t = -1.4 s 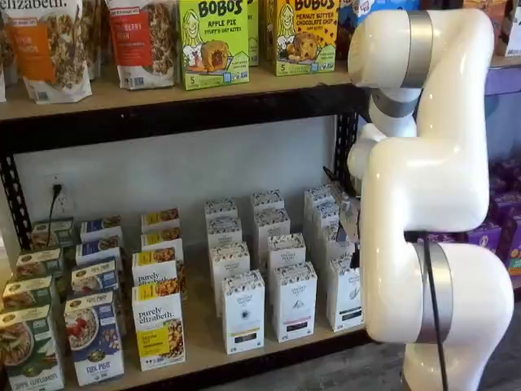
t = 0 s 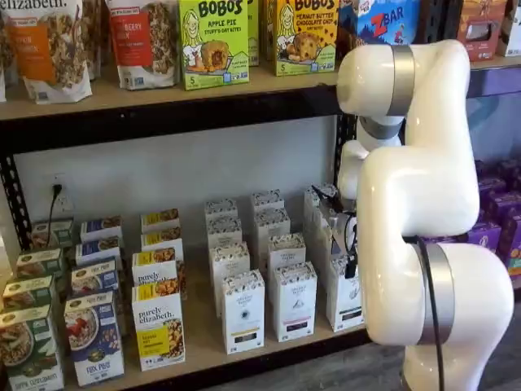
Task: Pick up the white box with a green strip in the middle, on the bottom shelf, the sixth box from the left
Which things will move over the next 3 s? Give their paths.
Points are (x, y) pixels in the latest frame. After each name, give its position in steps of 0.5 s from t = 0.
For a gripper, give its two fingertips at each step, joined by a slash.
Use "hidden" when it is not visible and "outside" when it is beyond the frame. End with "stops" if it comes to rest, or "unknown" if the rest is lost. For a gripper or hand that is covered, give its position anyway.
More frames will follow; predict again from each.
robot gripper: (348, 278)/(339, 251) (349, 281)/(340, 254) (351, 284)/(341, 257) (352, 288)/(342, 261) (352, 290)/(343, 264) (351, 289)/(344, 270) (351, 289)/(346, 274)

